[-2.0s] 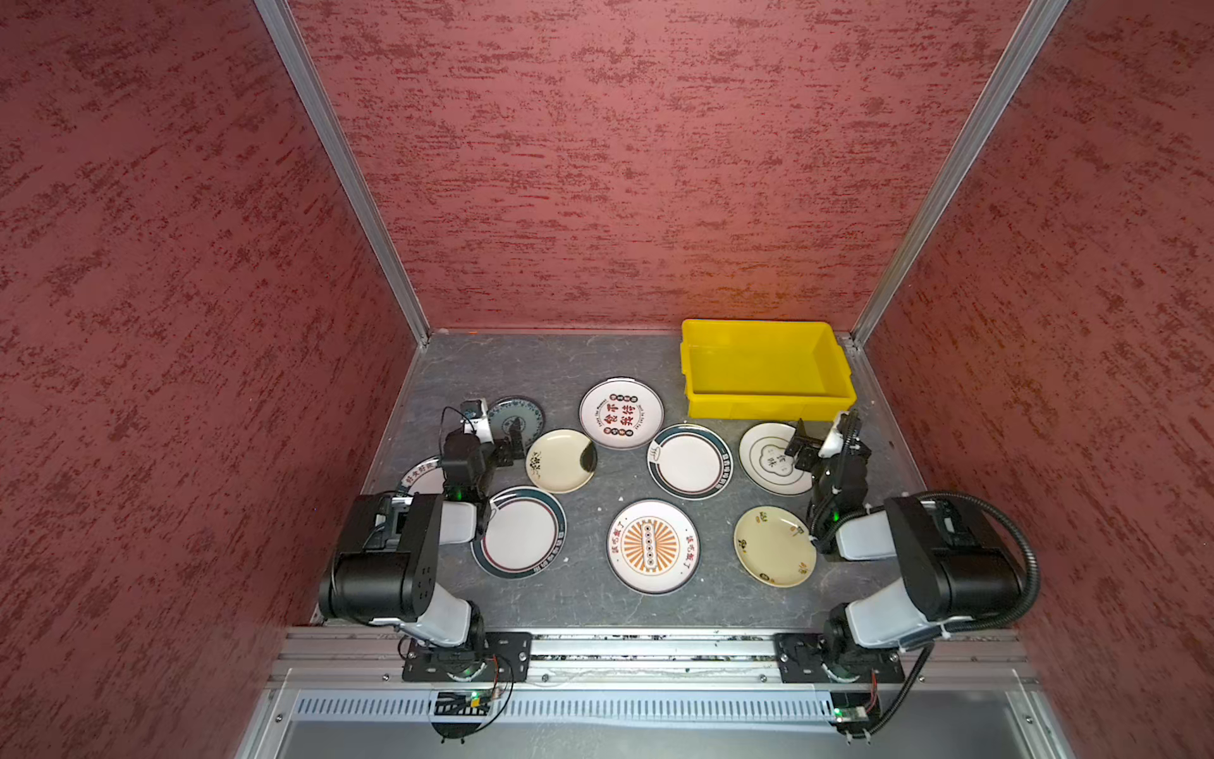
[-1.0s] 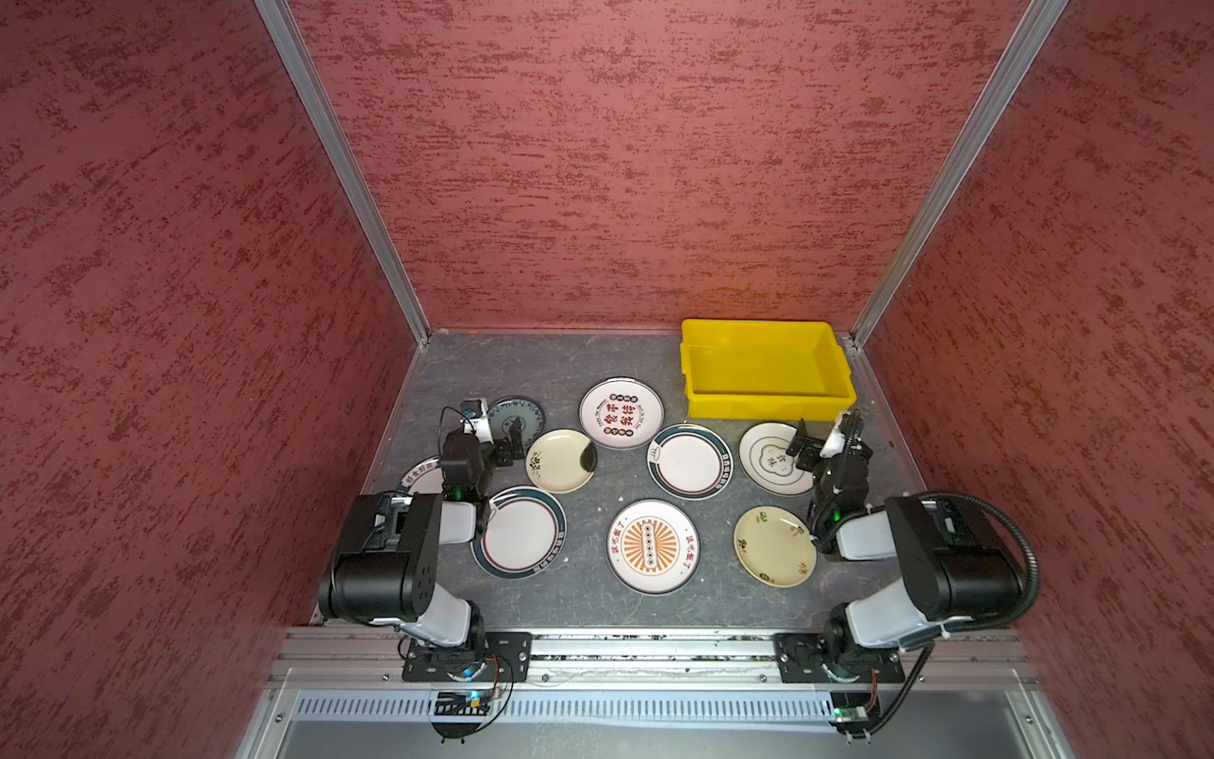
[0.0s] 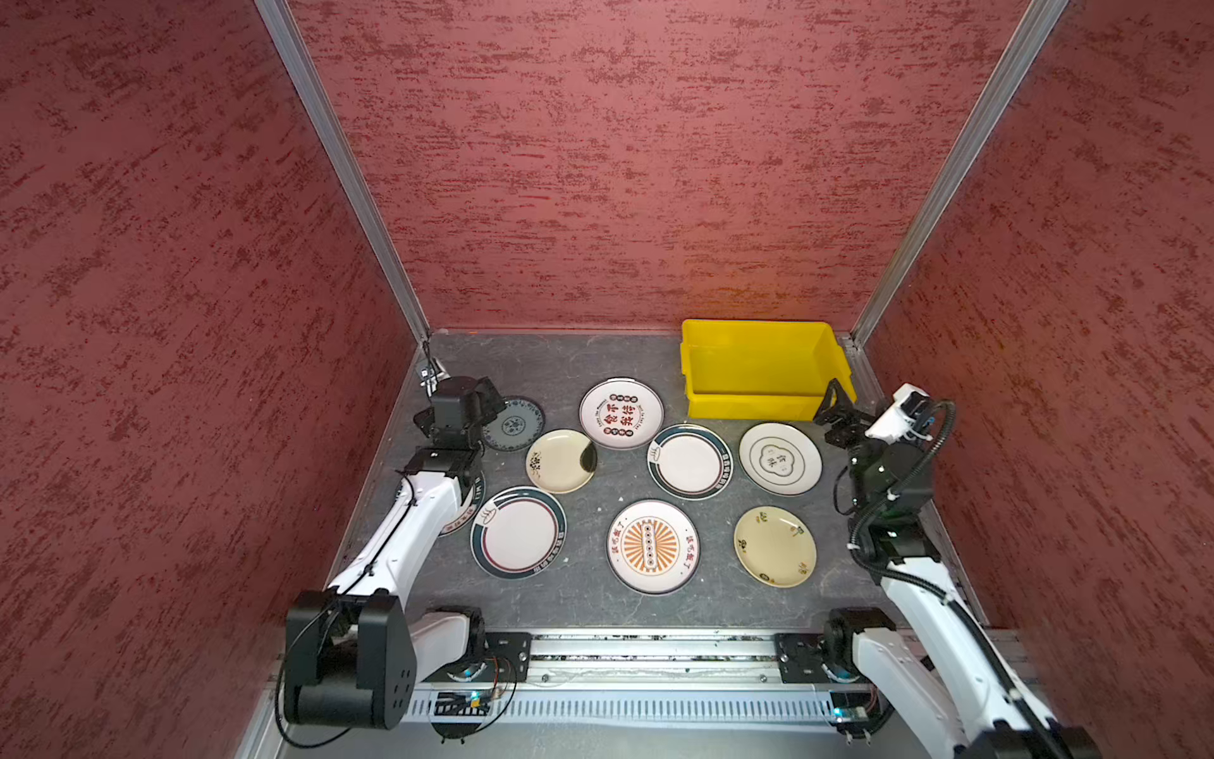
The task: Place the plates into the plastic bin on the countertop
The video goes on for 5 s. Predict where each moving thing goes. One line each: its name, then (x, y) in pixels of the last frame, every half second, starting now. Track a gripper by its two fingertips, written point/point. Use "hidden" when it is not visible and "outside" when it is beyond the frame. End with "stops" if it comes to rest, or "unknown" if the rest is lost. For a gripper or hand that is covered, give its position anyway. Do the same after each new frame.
small blue patterned plate: (510, 423) (510, 423) (510, 423) (510, 423) (510, 423) (513, 420) (522, 415) (529, 409) (532, 403) (537, 391) (581, 402)
robot's left gripper: (437, 406)/(481, 382) (450, 444)/(484, 416) (476, 437)/(497, 412) (477, 431)/(496, 408) (478, 439)/(496, 416) (483, 431)/(499, 410) (494, 425)/(505, 410) (503, 420)/(507, 416) (506, 419)/(507, 419) (505, 407)/(506, 407) (582, 405)/(583, 404)
robot's right gripper: (833, 382)/(878, 400) (784, 413)/(816, 420) (742, 434)/(763, 437) (737, 440)/(757, 444) (737, 437)/(757, 443) (738, 432)/(759, 438) (741, 429)/(762, 437) (739, 430)/(761, 440) (733, 438)/(755, 451) (727, 429)/(747, 441) (680, 432)/(699, 441)

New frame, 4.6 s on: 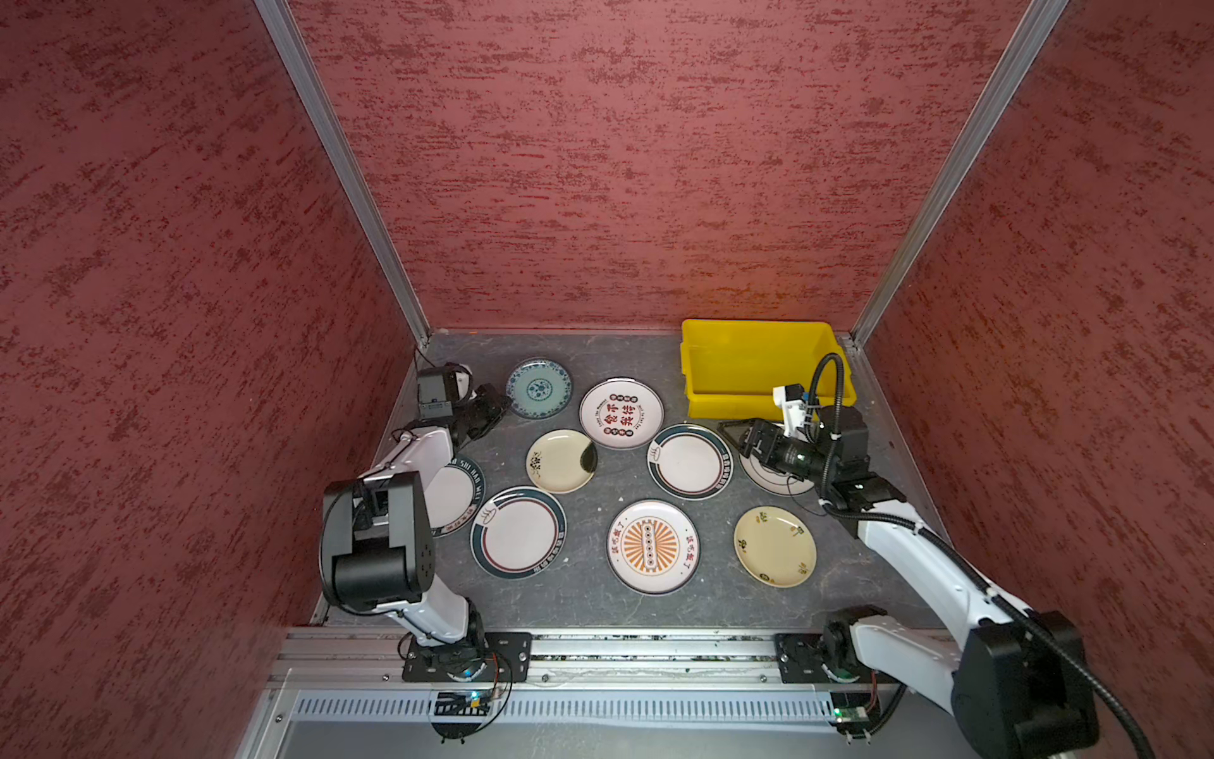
small blue patterned plate: (539, 389) (592, 405) (645, 421) (666, 423) (684, 391) (721, 359) (731, 355) (718, 358) (716, 368) stops
robot's left gripper: (510, 401)/(510, 400) (601, 412)/(602, 412) (628, 428)/(629, 427) (617, 433)/(639, 426) (597, 421)/(634, 417) (585, 436)/(624, 433) (583, 434)/(623, 433) (582, 435)/(622, 433) (582, 437)/(622, 435) (546, 445)/(588, 432) (464, 515)/(500, 477)
robot's right gripper: (718, 427)/(739, 438) (676, 433)/(695, 442) (684, 427)/(691, 430) (692, 429)/(693, 429) (710, 383)/(711, 383) (755, 357)/(756, 357) (759, 355)/(760, 356) (739, 358)/(741, 358) (730, 359)/(744, 365) (732, 357)/(768, 372) (738, 356)/(770, 373)

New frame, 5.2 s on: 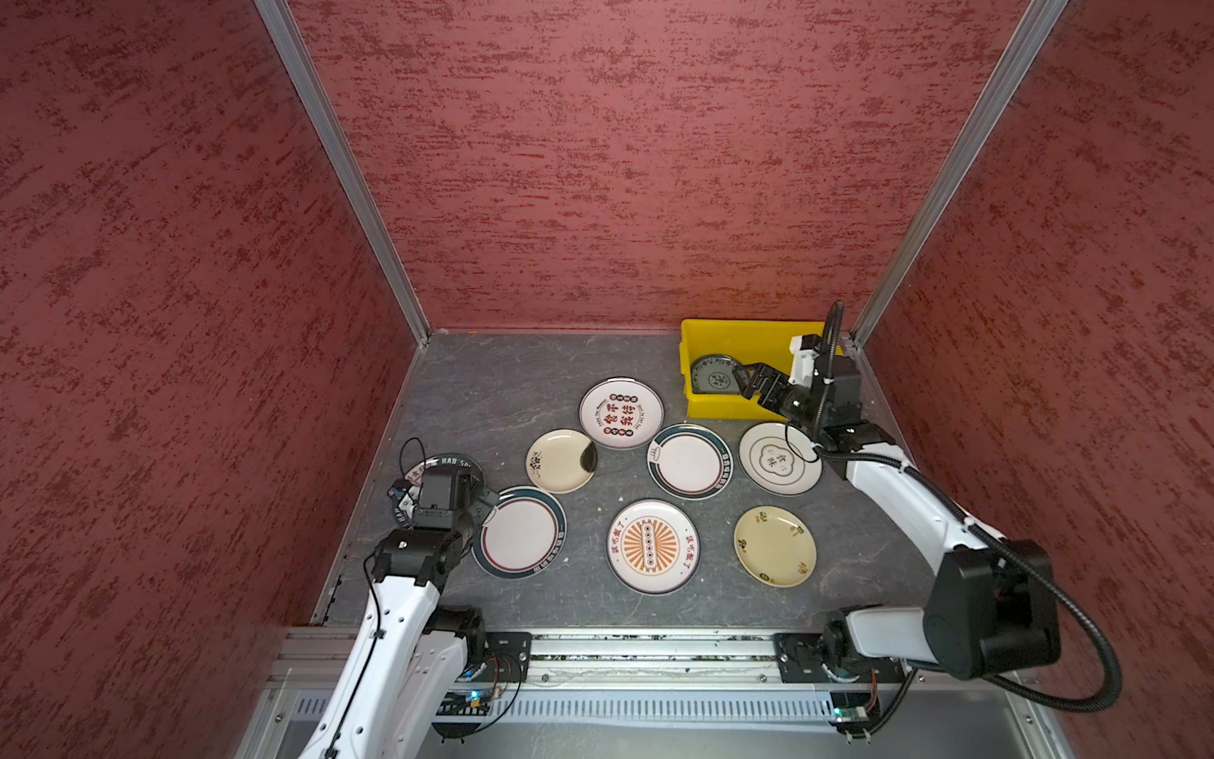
white plate with lettered green rim: (438, 493) (438, 493) (440, 491) (442, 481) (447, 466) (455, 449) (465, 446) (485, 436) (529, 416) (586, 408) (608, 409)
robot's left gripper: (451, 537)/(482, 492) (441, 572)/(457, 520) (447, 553)/(451, 509) (447, 529)/(449, 497) (450, 507)/(452, 490) (454, 484)/(454, 483) (457, 480)/(457, 479) (476, 475)/(476, 474) (516, 444)/(516, 443) (564, 434)/(565, 433) (582, 432)/(583, 431)
robot's right gripper: (736, 369)/(766, 384) (727, 386)/(754, 398) (720, 385)/(744, 399) (719, 383)/(741, 397) (717, 383)/(736, 398) (717, 384)/(735, 399) (718, 384)/(737, 400) (721, 387)/(741, 404) (708, 395)/(726, 415) (659, 412)/(681, 427) (645, 420)/(667, 433)

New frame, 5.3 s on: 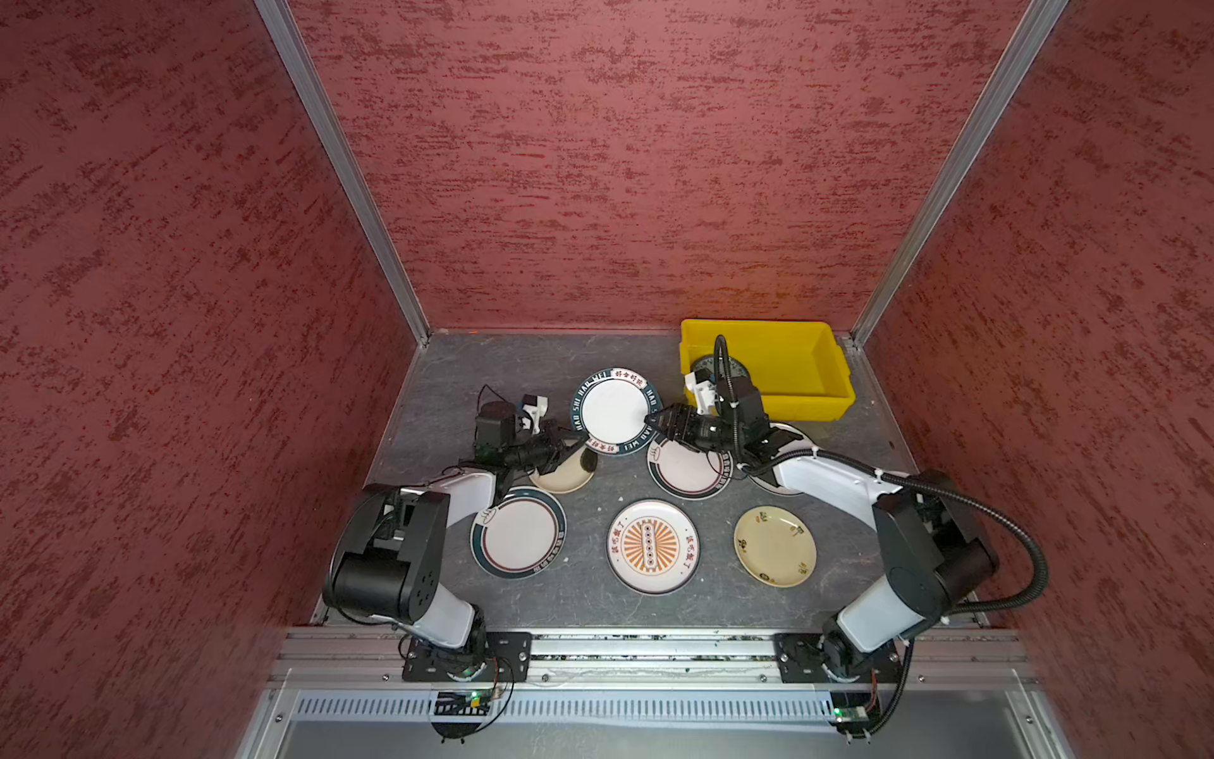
white plate with lettered green rim: (616, 410) (617, 406) (618, 404) (638, 397) (683, 379) (728, 362) (740, 356) (733, 362) (730, 370) stops
robot's left gripper: (588, 437)/(588, 436) (589, 433)/(590, 432) (588, 432)/(588, 431) (582, 440)/(594, 425) (576, 442)/(593, 424) (575, 440)/(593, 423) (574, 438)/(592, 422) (574, 438)/(592, 421) (573, 439)/(592, 422) (571, 441)/(590, 423) (540, 458)/(561, 431)
robot's right gripper: (646, 420)/(661, 428) (644, 408)/(654, 413) (651, 400)/(653, 400) (668, 398)/(670, 399) (749, 366)/(750, 367) (777, 356)/(778, 357) (770, 351)/(771, 352) (758, 365)/(759, 365) (753, 358)/(766, 367) (758, 346)/(792, 366) (768, 367)/(803, 386)

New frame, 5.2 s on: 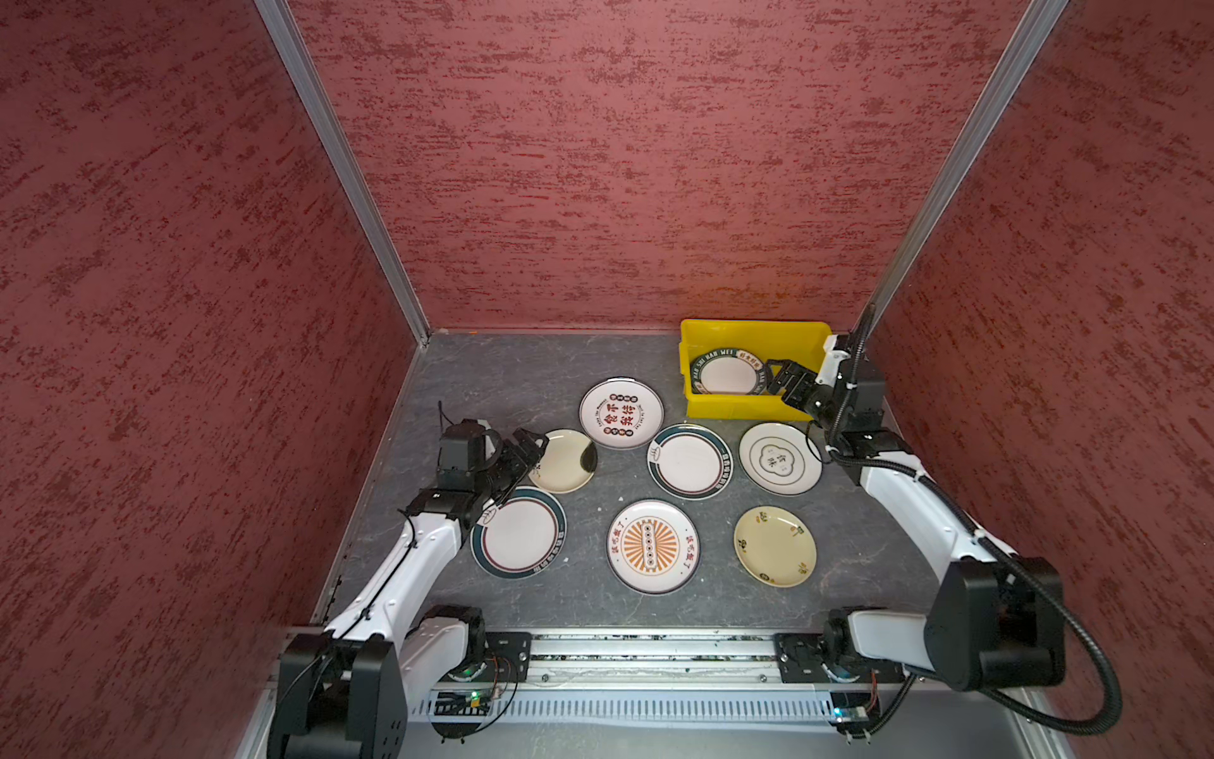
white plate with green and red rim: (518, 531) (518, 531) (518, 531) (518, 531) (518, 531) (520, 510) (517, 504) (518, 503) (518, 495) (514, 493) (503, 491)
robot's left gripper: (522, 471)/(547, 439) (490, 535)/(519, 495) (503, 579)/(527, 539) (509, 595)/(531, 556) (506, 580)/(522, 547) (514, 562)/(521, 544) (512, 554)/(515, 545) (504, 550)/(506, 545) (508, 545)/(510, 535) (505, 536)/(506, 534) (491, 528)/(491, 526)
robot's right gripper: (769, 363)/(804, 380) (759, 381)/(788, 392) (756, 388)/(786, 397) (756, 390)/(785, 402) (755, 395)/(782, 408) stops

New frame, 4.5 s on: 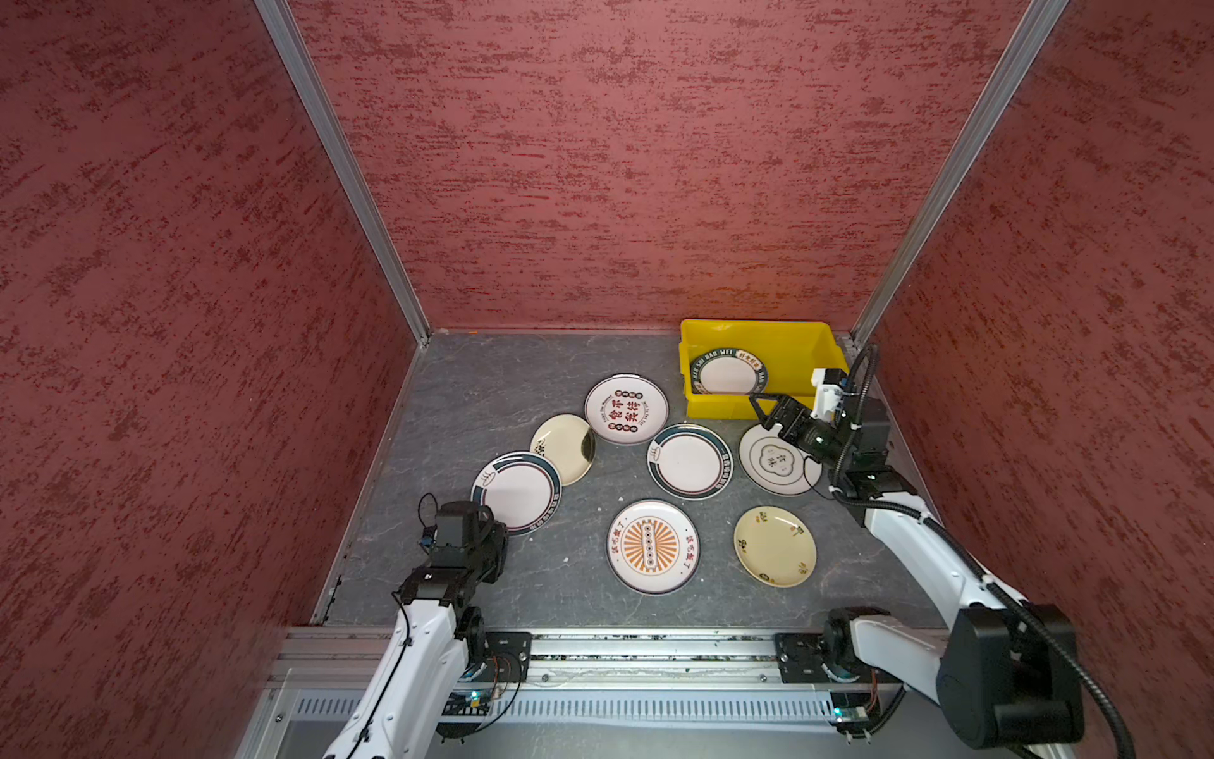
white plate with green and red rim: (514, 493) (503, 491) (497, 484) (496, 455) (508, 423) (588, 398) (661, 391) (679, 396) (693, 401) (710, 384) (727, 361)
robot's left gripper: (505, 536)/(506, 534) (491, 528)/(491, 526) (476, 516)/(477, 514) (480, 494)/(481, 493) (488, 453)/(488, 452) (559, 424)/(559, 422) (625, 412)/(625, 411) (660, 413)/(661, 412) (649, 428)/(660, 415) (597, 427)/(615, 401) (558, 431)/(575, 406)
robot's right gripper: (753, 396)/(777, 411) (751, 397)/(775, 412) (744, 401)/(766, 416) (732, 401)/(752, 415) (729, 390)/(746, 403) (727, 387)/(741, 403) (716, 394)/(730, 411) (720, 399)/(727, 408) (722, 404)/(723, 405) (723, 393)/(723, 394) (728, 380)/(728, 381)

